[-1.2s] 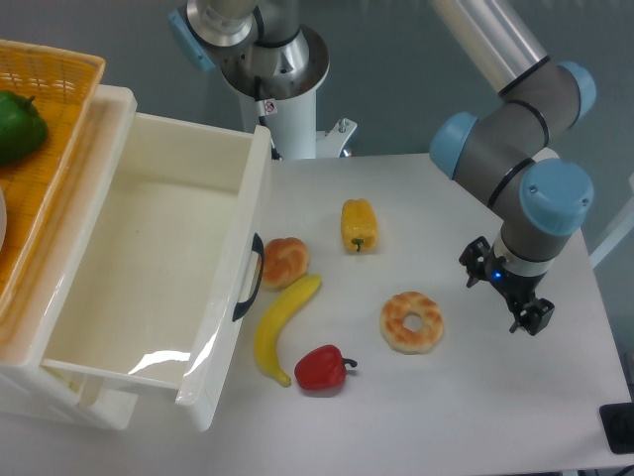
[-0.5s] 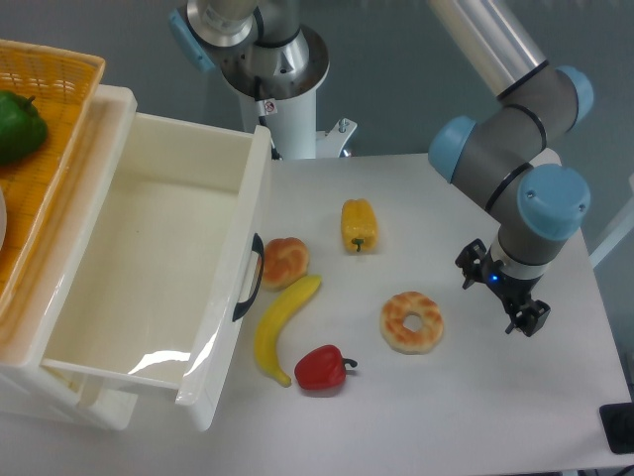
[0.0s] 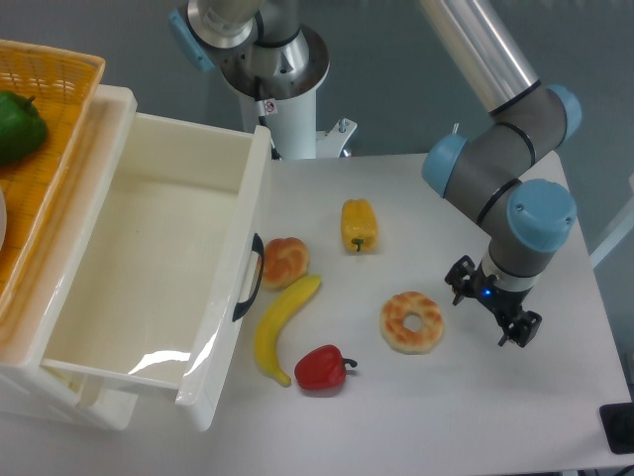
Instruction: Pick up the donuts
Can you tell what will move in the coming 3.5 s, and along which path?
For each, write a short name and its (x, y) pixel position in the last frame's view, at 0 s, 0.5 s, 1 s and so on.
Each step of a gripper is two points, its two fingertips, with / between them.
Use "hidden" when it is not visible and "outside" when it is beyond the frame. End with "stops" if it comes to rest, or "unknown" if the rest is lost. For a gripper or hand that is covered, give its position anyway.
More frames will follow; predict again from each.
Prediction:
glazed ring donut: (412, 322) (412, 322) (412, 322) (414, 324) (420, 329) (435, 333) (466, 328) (490, 318)
gripper: (503, 340)/(463, 302) (487, 348)/(441, 317) (469, 353)/(424, 323) (458, 349)/(420, 323) (438, 338)/(437, 338) (456, 345)/(456, 345) (490, 333)/(490, 333) (518, 332)/(518, 332)

